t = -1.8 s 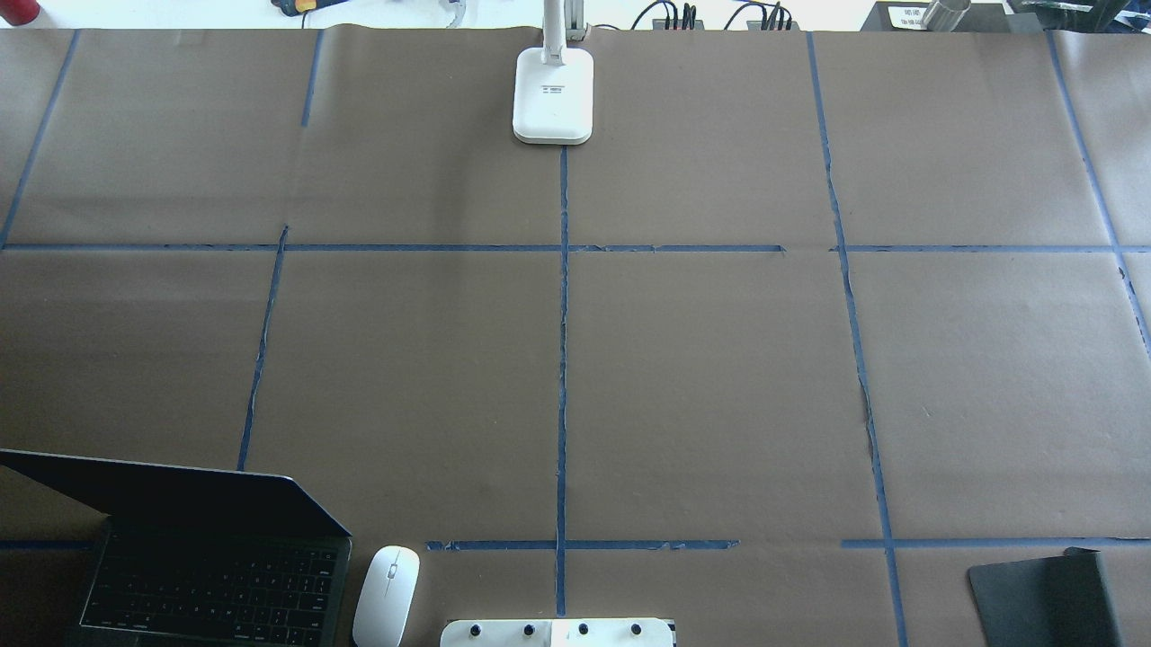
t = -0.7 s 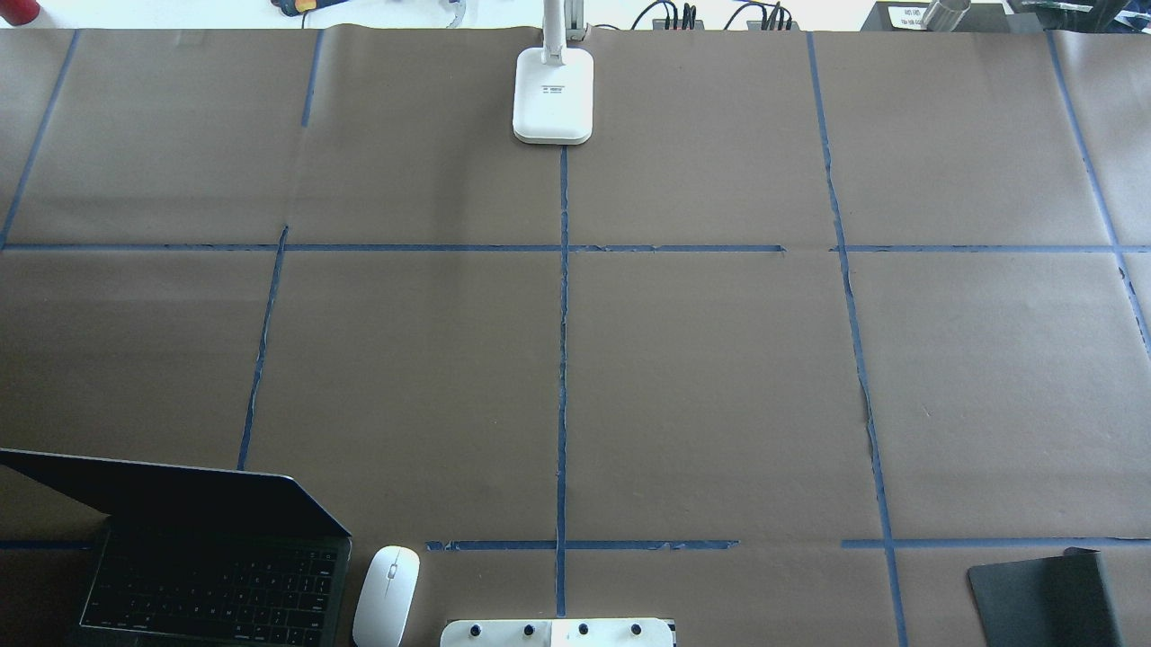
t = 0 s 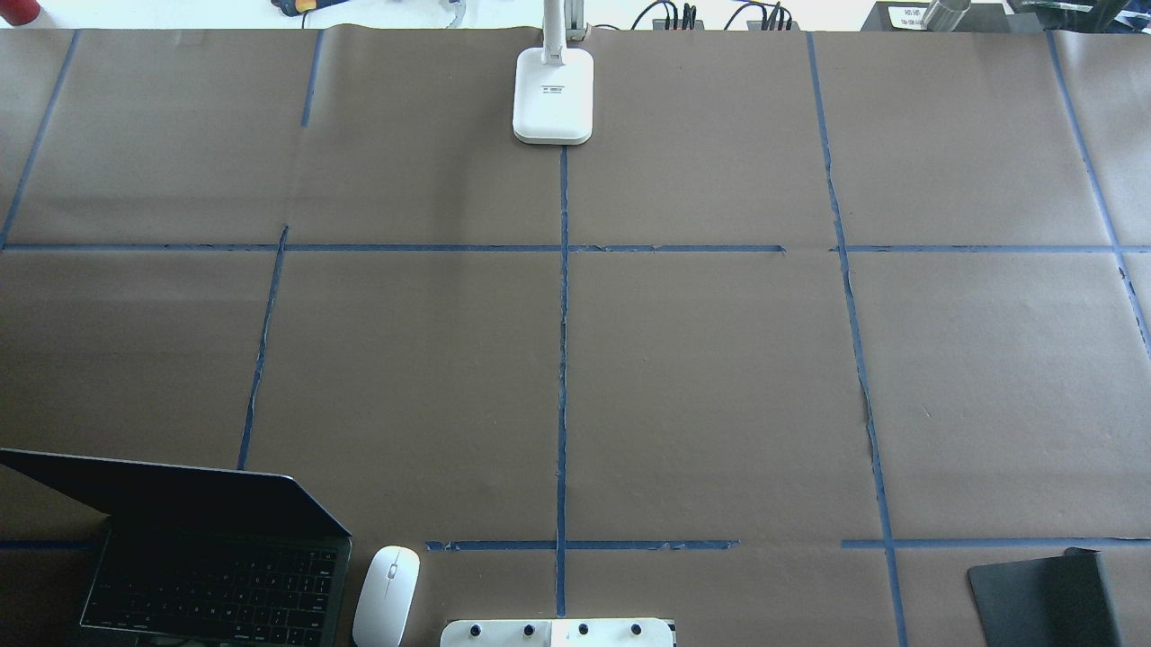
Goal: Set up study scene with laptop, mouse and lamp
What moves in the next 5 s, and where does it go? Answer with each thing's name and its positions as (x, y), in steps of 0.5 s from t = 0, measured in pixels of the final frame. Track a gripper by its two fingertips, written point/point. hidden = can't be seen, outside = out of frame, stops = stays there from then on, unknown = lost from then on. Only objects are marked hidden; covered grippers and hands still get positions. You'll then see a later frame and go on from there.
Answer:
grey open laptop: (198, 561) (198, 561) (198, 561) (198, 561) (198, 561) (198, 561) (201, 557) (209, 552) (198, 494) (234, 430) (293, 351)
robot's left gripper: outside outside (10, 268)/(29, 345) (75, 344)/(57, 434) (120, 390)/(94, 478) (150, 417)/(125, 494) (158, 439)/(142, 488) (148, 446)/(146, 450) (122, 384)/(121, 388) (177, 315)/(175, 320) (248, 229)/(247, 233)

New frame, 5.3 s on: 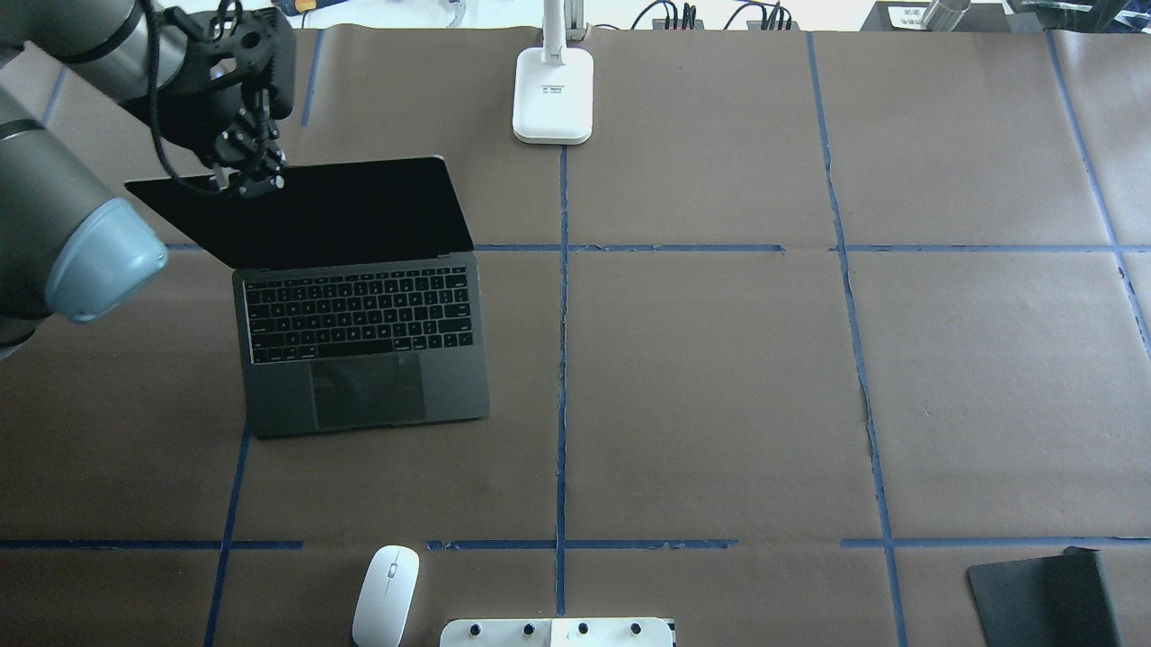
grey open laptop: (340, 293) (402, 259) (463, 226) (525, 192) stops
robot's left gripper: (309, 178)/(309, 182) (414, 132)/(414, 136) (490, 85)/(490, 89) (509, 83)/(510, 92) (486, 84)/(487, 111) (424, 99)/(425, 141) (304, 118)/(307, 179) (169, 143)/(176, 214) (0, 165)/(31, 226) outside outside

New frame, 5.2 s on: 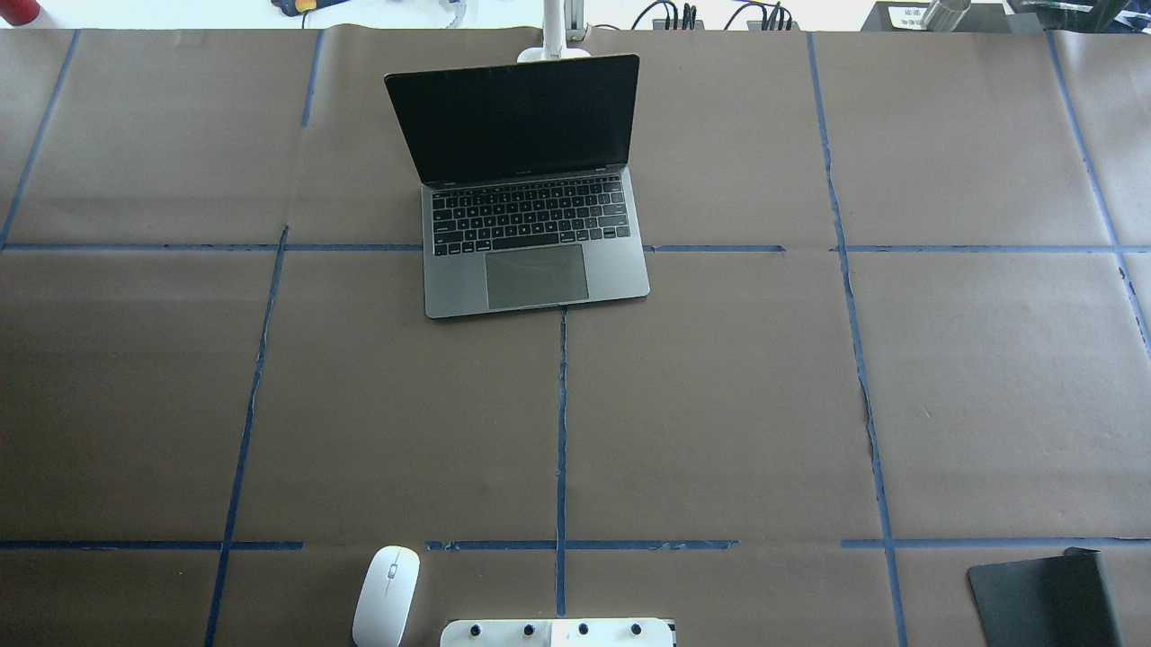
dark grey mouse pad: (1045, 606) (1045, 606) (1045, 606) (1045, 606) (1045, 606) (1045, 606) (1038, 607) (1012, 585) (958, 508) (897, 436) (766, 325)
robot's right gripper: outside (1149, 426)/outside outside (1145, 536)/outside (1086, 566)/(1148, 563) (1072, 591)/(1124, 589) (1084, 593)/(1092, 593) (1071, 573)/(1072, 573) (1010, 475)/(1011, 475) (905, 374)/(906, 374) (775, 271)/(776, 271)

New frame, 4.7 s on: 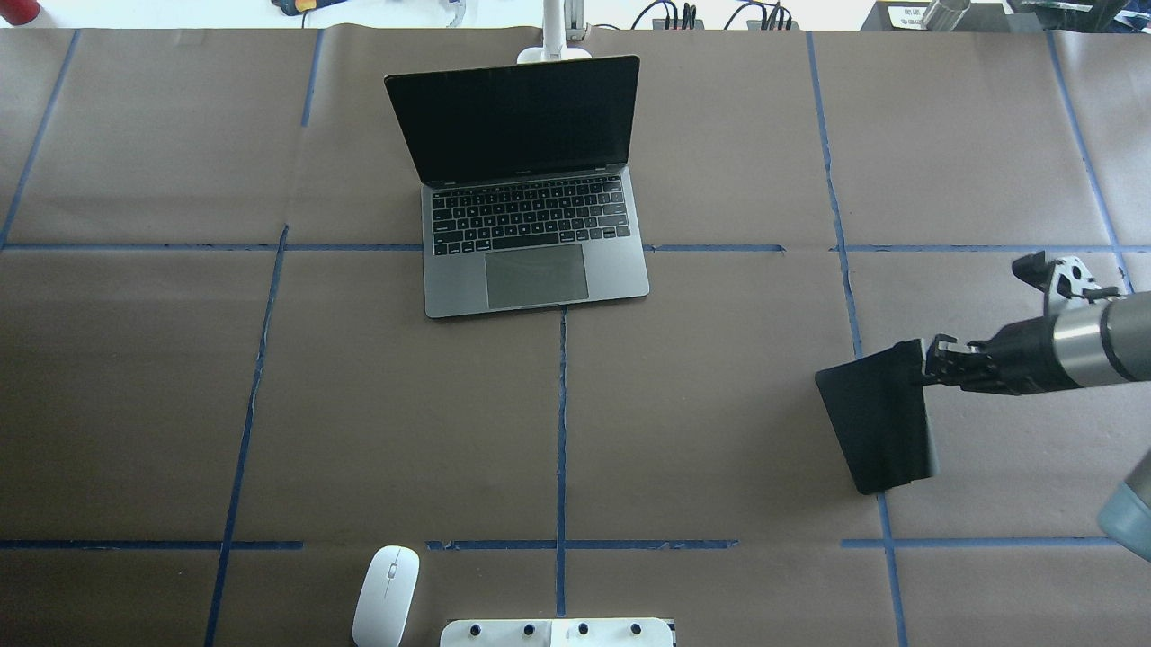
dark grey mouse pad: (878, 417) (710, 279) (687, 237) stops
robot's left gripper: outside outside outside outside outside outside (16, 256)/(79, 287) (156, 347)/(230, 370) (238, 458)/(316, 478) (283, 564)/(359, 589) (318, 597)/(393, 623)
robot's right gripper: (860, 339)/(861, 339) (745, 242)/(746, 242) (709, 201)/(710, 202) (716, 196)/(759, 209) (832, 205)/(890, 211) (1010, 252)/(1065, 242) outside outside outside stops

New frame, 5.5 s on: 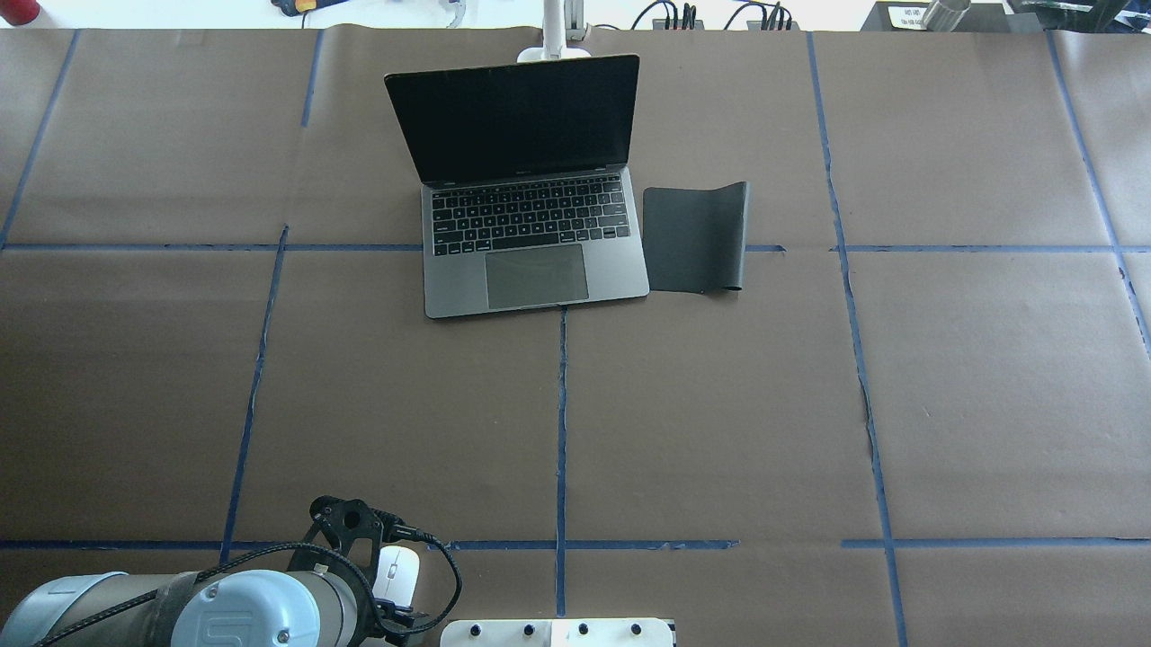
white computer mouse: (385, 598) (385, 598) (388, 593) (394, 586) (411, 541) (468, 456) (546, 379) (624, 302) (673, 268) (705, 262) (716, 263)
robot's left gripper: (333, 596)/(406, 618) (351, 595)/(422, 616) (367, 599)/(416, 614) (371, 588)/(417, 602) (386, 536)/(434, 549) (437, 461)/(486, 472) (520, 385)/(568, 391) (603, 305)/(648, 307) (655, 272)/(697, 269) (691, 266)/(733, 258) (707, 272)/(771, 257)

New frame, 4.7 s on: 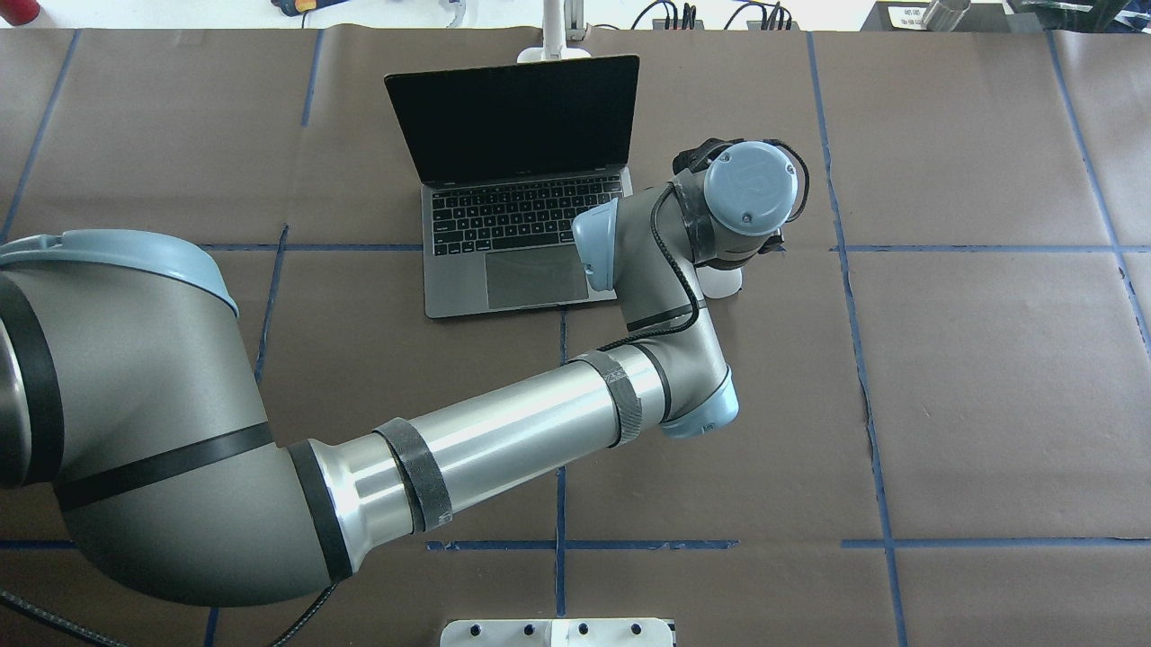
robot's left gripper: (699, 267)/(747, 257) (712, 273)/(777, 259) (721, 282)/(790, 269) (660, 301)/(732, 295) (529, 326)/(603, 335) (353, 321)/(423, 350) (157, 279)/(218, 323) outside outside outside outside

